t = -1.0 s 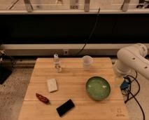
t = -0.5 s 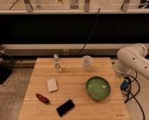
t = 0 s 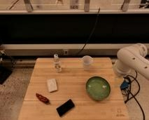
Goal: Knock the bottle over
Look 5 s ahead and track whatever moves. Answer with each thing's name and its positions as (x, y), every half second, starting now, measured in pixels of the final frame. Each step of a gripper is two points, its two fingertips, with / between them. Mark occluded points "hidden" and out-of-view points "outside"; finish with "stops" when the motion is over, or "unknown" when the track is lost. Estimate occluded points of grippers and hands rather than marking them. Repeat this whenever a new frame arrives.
robot's right gripper: (115, 88)/(111, 71) (115, 88)/(111, 71) (109, 82)/(104, 66) (106, 80)/(101, 64) (102, 76)/(96, 61) (96, 73)/(90, 58) (91, 71)/(85, 58) (89, 69)/(83, 58) (85, 64)/(83, 61) (83, 62)/(82, 61) (81, 62)/(80, 60)

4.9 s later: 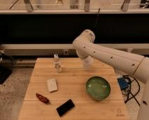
robot's right gripper: (81, 62)/(81, 60) (80, 61)/(79, 60) (79, 60)/(78, 59) (78, 60)/(77, 59) (76, 60)/(75, 58) (75, 59)/(74, 58) (72, 59)/(71, 58) (70, 59)/(69, 58) (66, 58)/(64, 57) (59, 59)/(58, 58) (56, 60)/(55, 59)

